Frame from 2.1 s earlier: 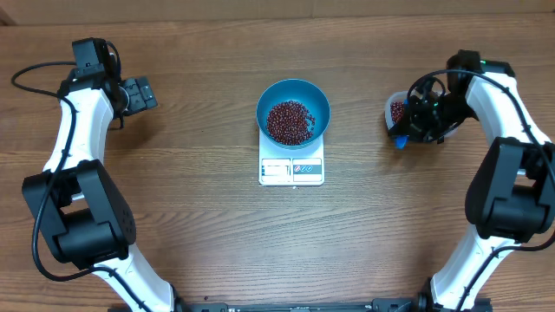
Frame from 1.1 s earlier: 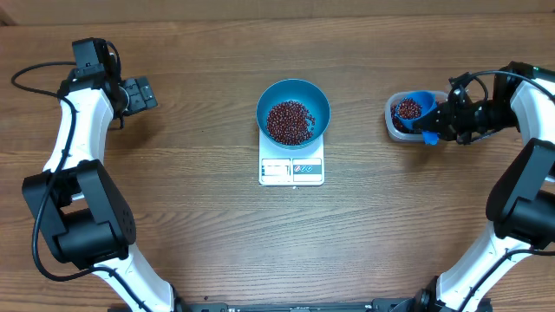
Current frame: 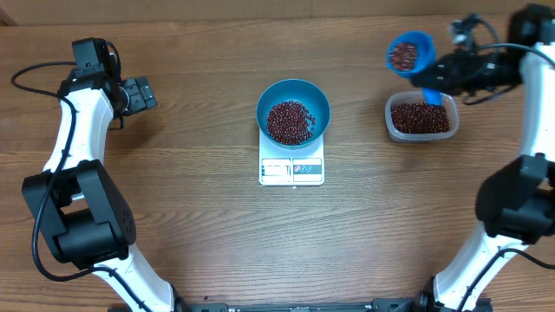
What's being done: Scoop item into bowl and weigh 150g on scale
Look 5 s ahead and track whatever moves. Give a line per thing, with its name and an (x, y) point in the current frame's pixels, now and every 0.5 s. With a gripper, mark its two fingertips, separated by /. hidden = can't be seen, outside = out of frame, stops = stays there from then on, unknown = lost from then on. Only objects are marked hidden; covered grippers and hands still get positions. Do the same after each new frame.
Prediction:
blue plastic scoop: (414, 61) (321, 73) (303, 90) (304, 92) (304, 90) hidden (314, 69) (385, 80) (422, 100) (425, 123) (414, 130)
robot's right gripper: (407, 82)/(407, 82) (312, 98)/(312, 98) (318, 102)/(318, 102) (310, 106)/(310, 106) (319, 102)/(319, 102) (325, 93)/(325, 93) (326, 85)/(326, 85) (393, 93)/(393, 93) (441, 128)/(441, 128) (437, 144)/(437, 144) (406, 146)/(406, 146)

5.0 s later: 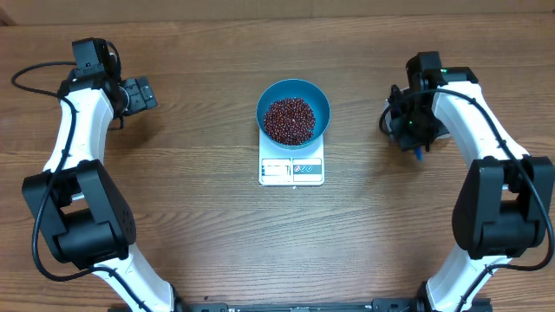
blue plastic scoop: (415, 130) (402, 124) (414, 115) (423, 118) hidden (419, 132) (418, 131) (423, 131) (427, 131) (415, 130) (404, 129)
robot's right gripper: (408, 146)/(408, 146) (394, 142)/(394, 142) (407, 131)/(407, 131) (428, 133)/(428, 133) (443, 131)/(443, 131) (433, 150)/(433, 150) (412, 149)/(412, 149) (433, 145)/(433, 145) (440, 147)/(440, 147) (420, 150)/(420, 150) (394, 149)/(394, 149)

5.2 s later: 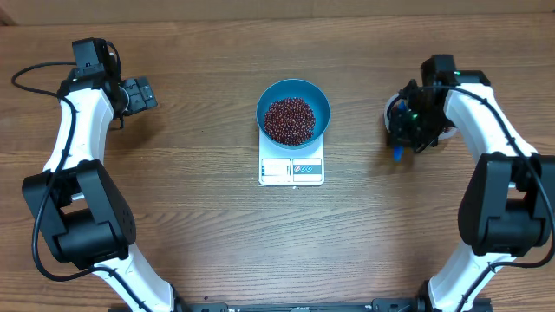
blue plastic scoop: (400, 128) (403, 120) (409, 112) (411, 114) (393, 84) (360, 61) (319, 75) (302, 85) (302, 76) hidden hidden
robot's right gripper: (388, 146)/(388, 146) (387, 133)/(387, 133) (397, 120)/(397, 120) (404, 127)/(404, 127) (426, 102)/(426, 102) (357, 84)/(357, 84) (317, 102)/(317, 102) (316, 88)/(316, 87) (307, 82)/(307, 82) (307, 87)/(307, 87) (311, 83)/(311, 83)

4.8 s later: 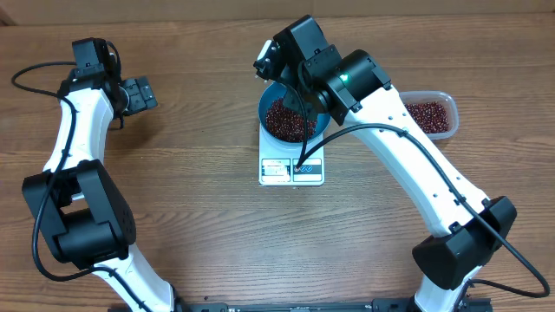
blue plastic scoop: hidden (388, 82) (416, 113) (417, 127) (419, 124) stops
robot's right gripper: (303, 86)/(303, 86) (393, 93)/(393, 93) (417, 122)/(418, 122) (401, 143)/(426, 142) (415, 126)/(452, 150) (449, 113)/(472, 135) (416, 147)/(436, 164) (404, 141)/(415, 153) (405, 148)/(408, 152) (423, 128)/(423, 128) (429, 148)/(429, 148)

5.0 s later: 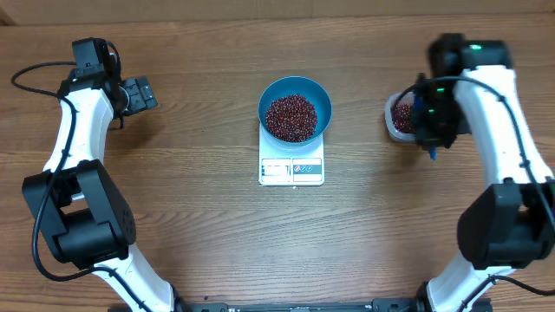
blue plastic scoop: (423, 123) hidden hidden hidden hidden (430, 130) (418, 129) (414, 126) (414, 121) (421, 114) (425, 94)
robot's right gripper: (429, 148)/(429, 148) (441, 139)/(441, 139) (455, 133)/(455, 133) (462, 130)/(462, 130) (456, 144)/(456, 144) (440, 149)/(440, 149) (419, 152)/(419, 152) (413, 150)/(413, 150) (414, 147)/(414, 147) (417, 145)/(417, 145) (425, 134)/(425, 134)

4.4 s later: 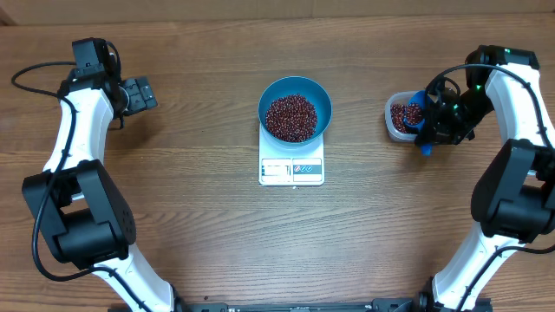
blue plastic scoop: (420, 118) (424, 98) (428, 78) (353, 63) (306, 71) (298, 81) (304, 82) (309, 87) (308, 90) stops
robot's right gripper: (418, 145)/(418, 145) (423, 138)/(423, 138) (417, 106)/(417, 106) (352, 93)/(352, 93) (308, 110)/(308, 110) (313, 111)/(313, 111) (320, 114)/(320, 114) (327, 115)/(327, 115) (323, 119)/(323, 119) (320, 122)/(320, 122) (324, 124)/(324, 124)

